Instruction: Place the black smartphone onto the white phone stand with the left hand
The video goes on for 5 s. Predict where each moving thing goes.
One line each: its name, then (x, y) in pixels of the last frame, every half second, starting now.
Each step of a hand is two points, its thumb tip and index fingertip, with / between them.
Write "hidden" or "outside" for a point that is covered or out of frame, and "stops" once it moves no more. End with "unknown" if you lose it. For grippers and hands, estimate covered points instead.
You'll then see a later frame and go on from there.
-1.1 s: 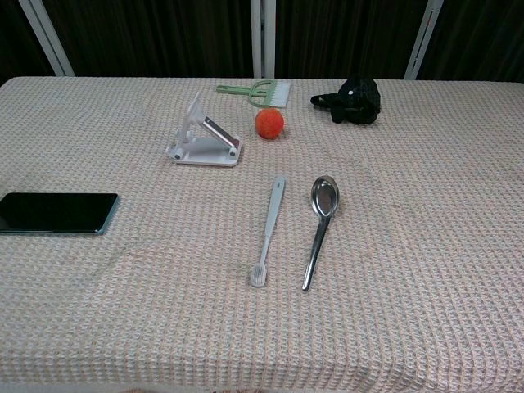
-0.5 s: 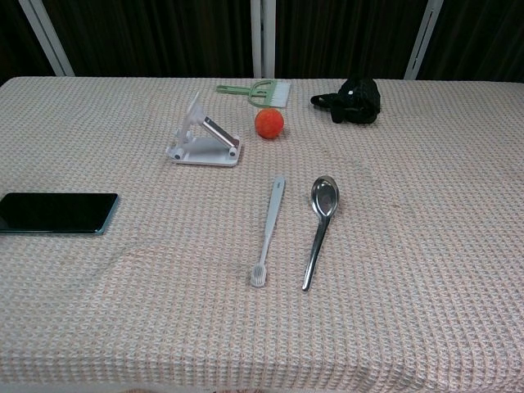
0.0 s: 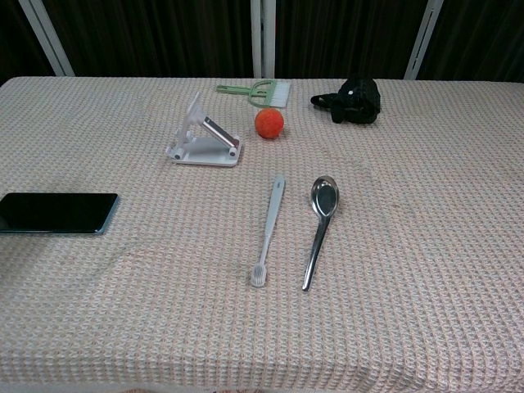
black smartphone: (53, 214) (53, 214) (53, 214) (53, 214) (55, 206) (49, 169) (67, 110) (121, 82) (172, 76) (184, 80) (189, 91)
left robot hand: outside (53, 226)/(90, 154) (56, 237)/(85, 180) (64, 237)/(84, 193) (57, 232)/(86, 186) (59, 192)/(77, 149) (75, 124)/(85, 91) (124, 87)/(132, 67) (172, 80)/(184, 68) (182, 81)/(197, 74) (188, 90)/(203, 84)

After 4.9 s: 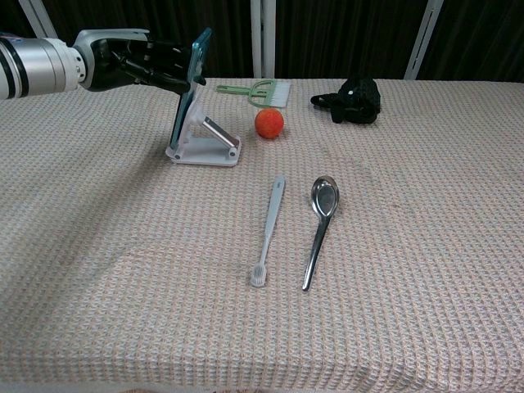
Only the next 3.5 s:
black smartphone: (190, 89) (187, 99) (186, 96) (185, 97) stops
left robot hand: (188, 88)/(204, 82) (187, 98)/(201, 91) (186, 94)/(199, 88) (185, 97)/(197, 89) (184, 100)/(196, 92) (183, 102)/(195, 84) (172, 101)/(182, 66) (156, 99)/(168, 60)

